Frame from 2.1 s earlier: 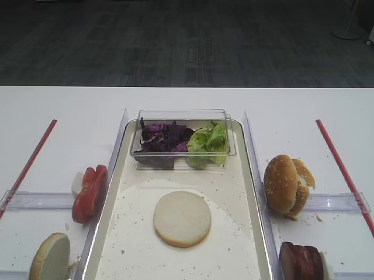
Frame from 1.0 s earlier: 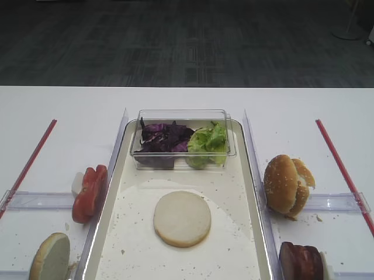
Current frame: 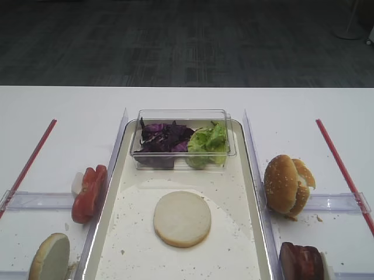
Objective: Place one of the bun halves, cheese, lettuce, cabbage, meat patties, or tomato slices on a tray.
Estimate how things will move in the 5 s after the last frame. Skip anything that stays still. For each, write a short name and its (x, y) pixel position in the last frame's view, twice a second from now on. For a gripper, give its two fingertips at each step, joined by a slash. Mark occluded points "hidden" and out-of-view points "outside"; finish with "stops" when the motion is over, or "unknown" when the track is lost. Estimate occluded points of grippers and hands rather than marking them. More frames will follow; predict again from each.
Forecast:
robot's right gripper: outside outside (351, 174)/outside (320, 134)/(358, 135) (318, 119)/(355, 120) (303, 119)/(339, 122) (241, 109)/(274, 107) (199, 118)/(233, 113) (198, 136)/(224, 132) (199, 131)/(219, 128) (200, 138)/(219, 134)

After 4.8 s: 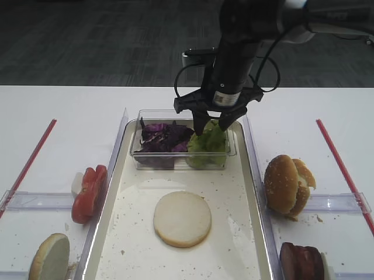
green lettuce leaf: (209, 139) (209, 139) (209, 140) (208, 140) (208, 140) (206, 129) (207, 118) (205, 106) (200, 98) (187, 91) (188, 93)
robot's right gripper: (199, 133)/(219, 129) (203, 140)/(220, 136) (204, 144)/(220, 141) (216, 144)/(219, 143) (217, 140)/(218, 140) (211, 110)/(213, 109) (205, 93)/(207, 93) (204, 79)/(206, 79) (199, 66)/(201, 66) (188, 60)/(191, 60) (192, 59)/(194, 59)

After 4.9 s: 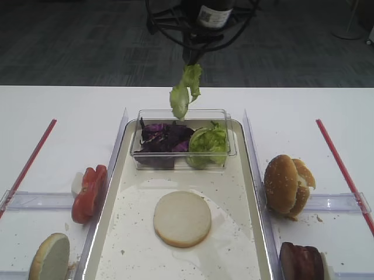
green lettuce leaf: (185, 91) (206, 105) (217, 116) (200, 133) (177, 154) (182, 171) (188, 187) (187, 201) (182, 207) (184, 208) (186, 212)
robot's right gripper: (189, 59)/(191, 59) (210, 75)/(213, 75) (225, 88)/(227, 87) (197, 97)/(200, 97) (158, 119)/(161, 118) (165, 139)/(168, 138) (181, 170)/(184, 168) (178, 179)/(180, 177) (177, 180)/(179, 179) (169, 186)/(184, 176) (161, 197)/(194, 175)

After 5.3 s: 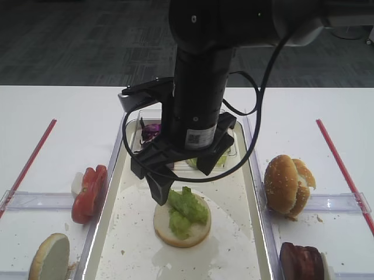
robot's right gripper: (161, 197)/(195, 176) (175, 156)/(209, 142) (266, 108)/(301, 106) (337, 97)/outside (336, 98)/outside (341, 128)/outside (372, 177)/outside outside outside outside outside

